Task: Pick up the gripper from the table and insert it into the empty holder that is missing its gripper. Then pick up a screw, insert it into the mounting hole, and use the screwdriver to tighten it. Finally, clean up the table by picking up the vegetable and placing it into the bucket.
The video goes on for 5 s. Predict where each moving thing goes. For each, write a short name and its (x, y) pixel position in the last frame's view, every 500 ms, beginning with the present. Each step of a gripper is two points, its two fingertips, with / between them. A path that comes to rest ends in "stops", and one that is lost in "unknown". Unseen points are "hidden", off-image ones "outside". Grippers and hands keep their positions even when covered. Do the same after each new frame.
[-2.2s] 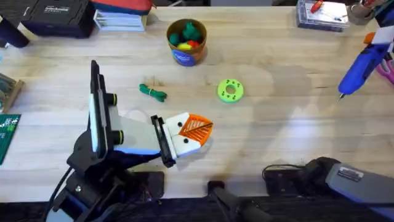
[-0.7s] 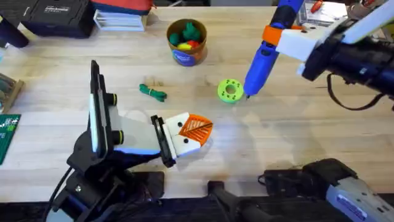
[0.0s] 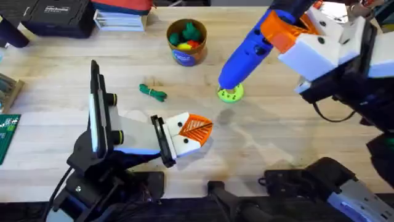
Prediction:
blue electric screwdriver: (265, 37) (216, 49) (204, 59) (203, 61) (200, 62) (198, 63) (196, 62) (196, 62) (196, 62) (204, 58) (213, 54)
right gripper: (261, 31)/(273, 17) (204, 49)/(218, 32) (189, 68)/(203, 48) (187, 73)/(201, 52) (185, 74)/(199, 54) (184, 75)/(197, 55) (183, 72)/(195, 52) (183, 72)/(195, 52) (183, 72)/(195, 52) (190, 69)/(203, 49) (198, 65)/(212, 44)

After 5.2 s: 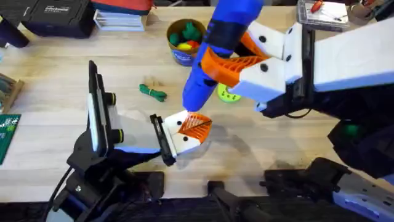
blue electric screwdriver: (217, 52) (194, 67) (194, 64) (194, 66) (193, 67) (205, 54) (246, 23) (273, 28) (274, 54) (273, 67) (274, 68)
right gripper: (202, 63)/(216, 42) (180, 84)/(192, 62) (180, 83)/(193, 60) (180, 82)/(192, 60) (180, 82)/(191, 60) (190, 66)/(204, 45) (231, 28)/(244, 15) (260, 34)/(269, 23) (262, 64)/(270, 49) (258, 80)/(272, 57) (257, 78)/(275, 54)

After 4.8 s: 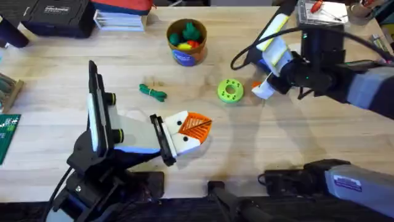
green toy vegetable bundle: (153, 93) (153, 93) (153, 93) hidden (153, 93) (153, 93) (154, 80) (157, 49) (177, 27) (189, 30) (188, 36)
left gripper: (212, 120)/(212, 121) (203, 104)/(221, 139) (169, 80)/(201, 99) (147, 74)/(182, 77) (139, 86)/(169, 72) (143, 101)/(164, 79) (146, 87)/(160, 71) (151, 53)/(162, 41) (175, 30)/(185, 19) (186, 30)/(196, 17) (179, 36)/(204, 11)
right gripper: (254, 84)/(277, 53) (262, 69)/(272, 56) (270, 65)/(276, 54) (272, 64)/(277, 52) (272, 62)/(277, 51) stops

